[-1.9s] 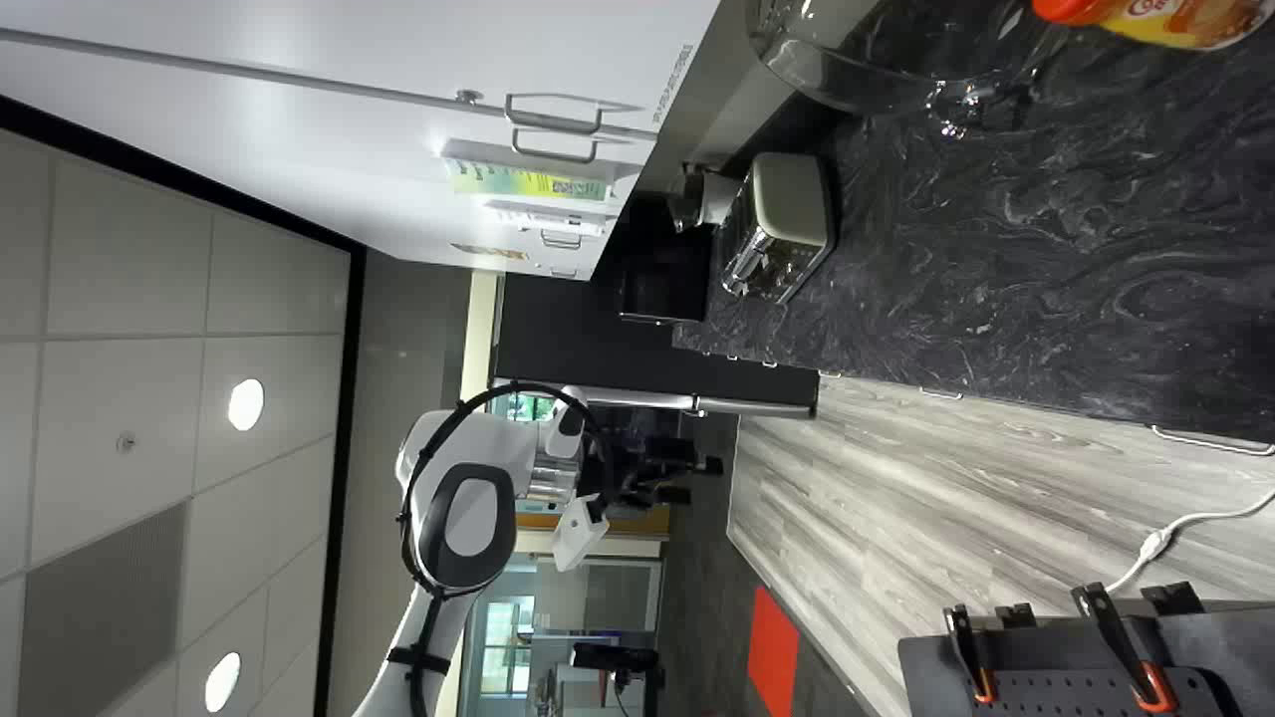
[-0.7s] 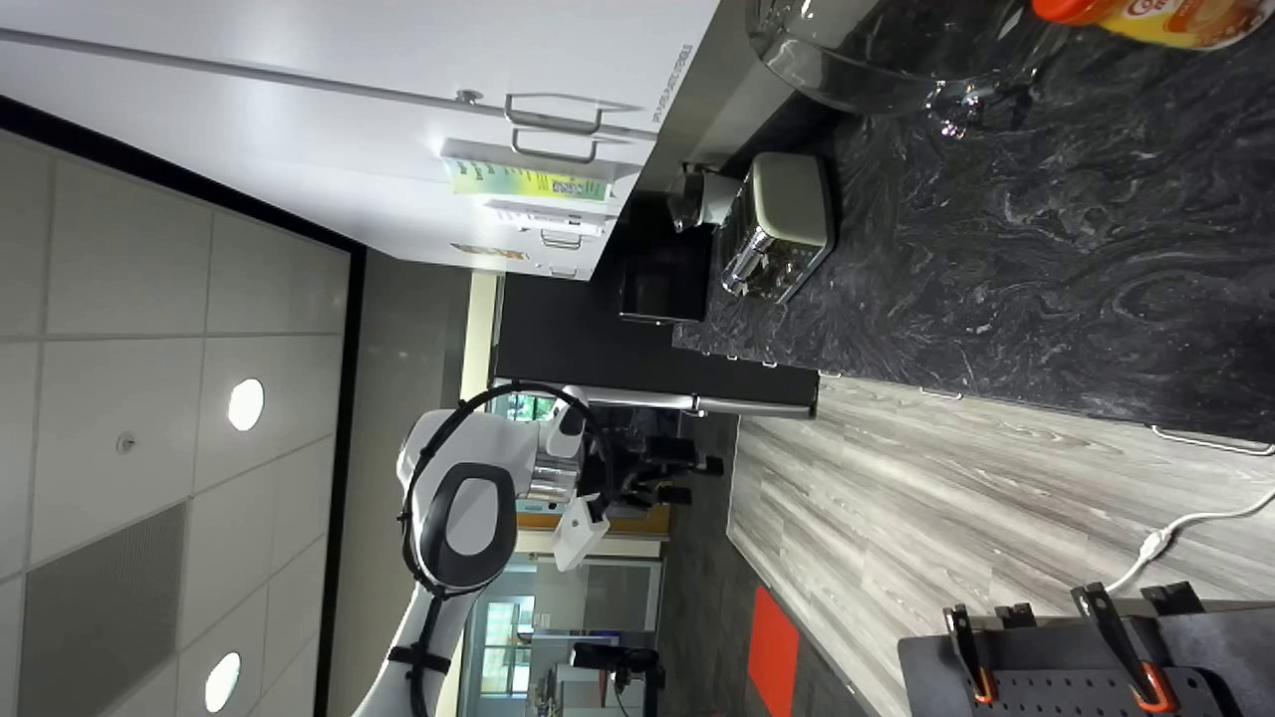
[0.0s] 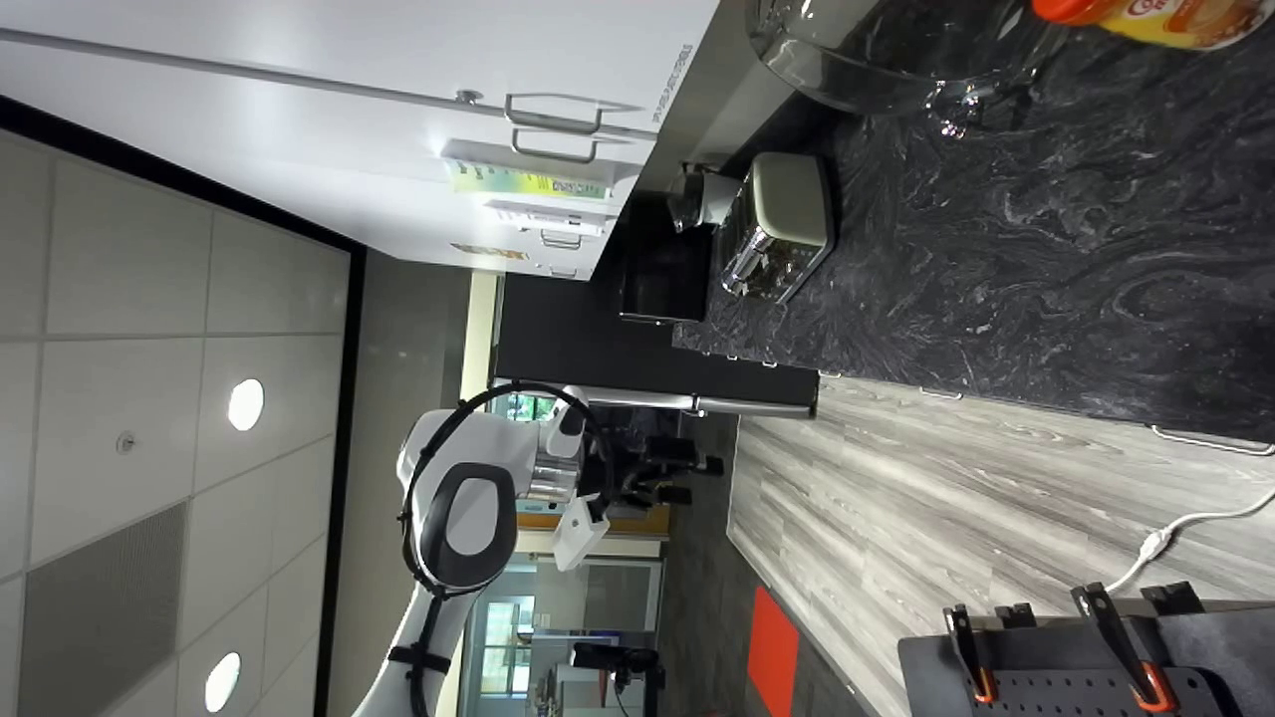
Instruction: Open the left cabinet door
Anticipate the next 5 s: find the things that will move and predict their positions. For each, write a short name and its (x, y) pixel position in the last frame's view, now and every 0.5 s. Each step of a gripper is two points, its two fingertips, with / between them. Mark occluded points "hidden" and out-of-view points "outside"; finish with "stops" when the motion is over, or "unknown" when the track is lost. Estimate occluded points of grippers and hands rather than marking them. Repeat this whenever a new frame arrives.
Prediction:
gripper: (720, 467)/(691, 496) (667, 411)/(649, 447) (589, 337)/(594, 388) (587, 298)/(597, 363) (570, 286)/(585, 350) (522, 213)/(545, 278) (518, 187)/(536, 251) (521, 183)/(536, 247) (536, 186)/(542, 249) (547, 183)/(550, 247) (549, 158)/(554, 224)

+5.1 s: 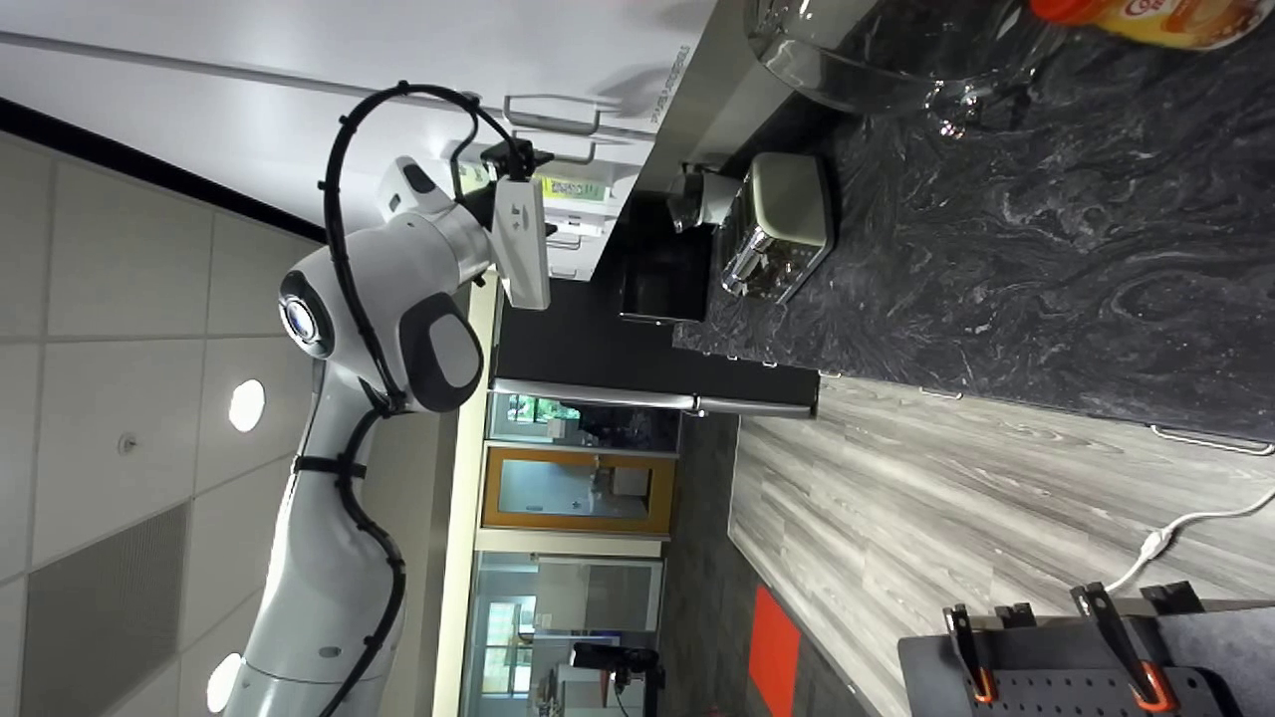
white cabinet door with green sign: (305, 120) (305, 120) (305, 120) (305, 123) (306, 139) (308, 156) (311, 175) (314, 186) (318, 205) (323, 228) (329, 246)
gripper: (549, 155)/(555, 221) (538, 142)/(543, 209) (553, 138)/(555, 203) (562, 150)/(562, 213) (560, 172)/(565, 232) (556, 206)/(567, 261) (552, 229)/(570, 272) (549, 239)/(568, 276) (547, 268)/(566, 302) (542, 315)/(556, 344) (545, 357)/(556, 385)

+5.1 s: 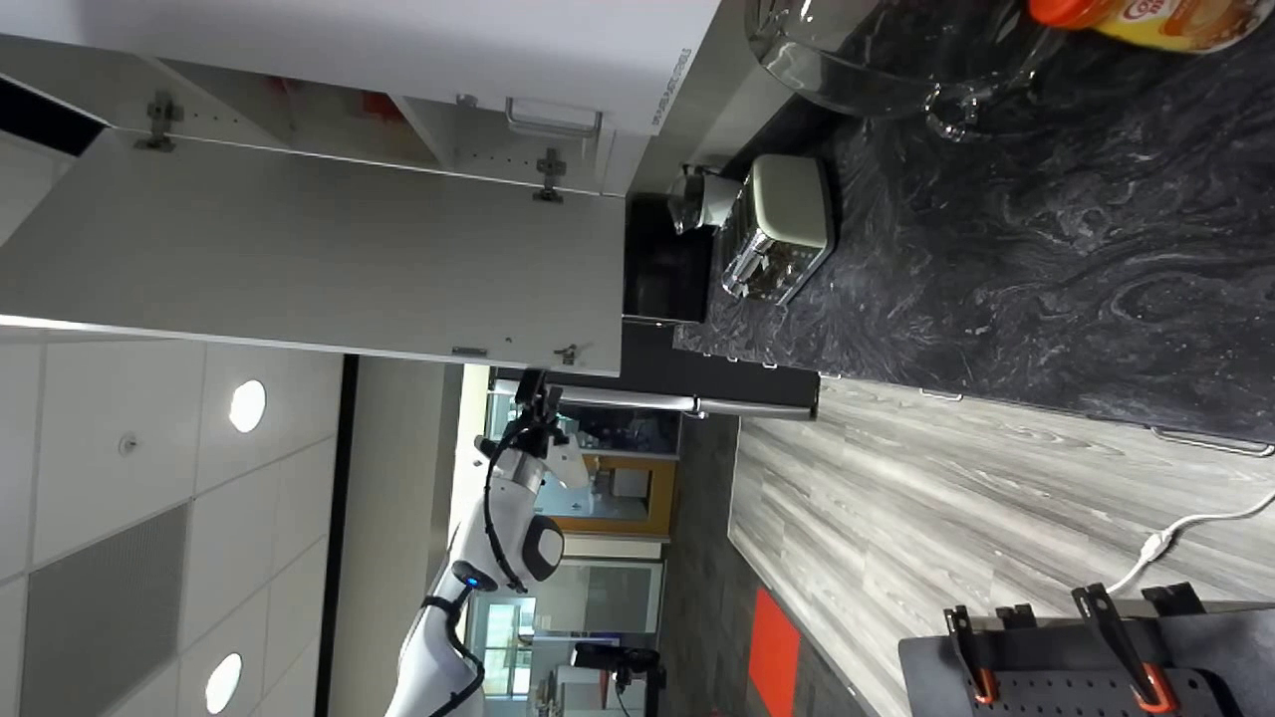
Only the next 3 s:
gripper: (546, 358)/(556, 386) (546, 359)/(558, 387) (560, 407)/(576, 430) (535, 395)/(559, 415) (538, 388)/(560, 414) (545, 393)/(563, 423) (560, 391)/(575, 424)

